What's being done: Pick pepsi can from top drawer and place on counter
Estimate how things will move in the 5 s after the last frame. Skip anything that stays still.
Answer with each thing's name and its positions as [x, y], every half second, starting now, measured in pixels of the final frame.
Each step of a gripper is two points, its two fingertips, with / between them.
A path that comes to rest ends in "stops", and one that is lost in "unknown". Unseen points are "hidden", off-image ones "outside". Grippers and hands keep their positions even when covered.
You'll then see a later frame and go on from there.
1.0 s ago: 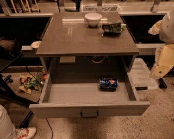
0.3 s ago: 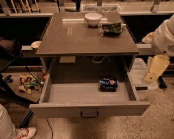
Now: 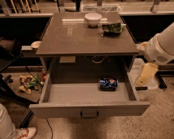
blue Pepsi can: [108, 83] [108, 83] [108, 83] [108, 83] [108, 83] [108, 83] [108, 83] [110, 83] [111, 83] [114, 79] [117, 75]
robot gripper with yellow fingers: [136, 84]/[137, 48] [131, 85]/[134, 51] [125, 88]/[128, 56] [119, 91]/[121, 61] [113, 94]/[114, 67] [112, 95]/[113, 69] [111, 97]/[113, 72] [112, 93]/[113, 75] [113, 89]/[114, 78] [116, 86]/[119, 74] [120, 83]/[123, 69]

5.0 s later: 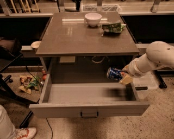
blue Pepsi can: [117, 75] [121, 63] [122, 54] [120, 47] [115, 36] [109, 28] [103, 26] [91, 29] [82, 33] [80, 34] [80, 34]
robot gripper with yellow fingers: [120, 83]/[123, 69] [125, 72]/[127, 57] [126, 63]/[128, 47] [123, 56]/[126, 41] [117, 45]/[121, 30] [111, 37]/[115, 23] [104, 36]/[108, 23] [93, 37]/[96, 25] [83, 40]/[87, 29] [81, 42]/[85, 30] [80, 42]/[84, 31]

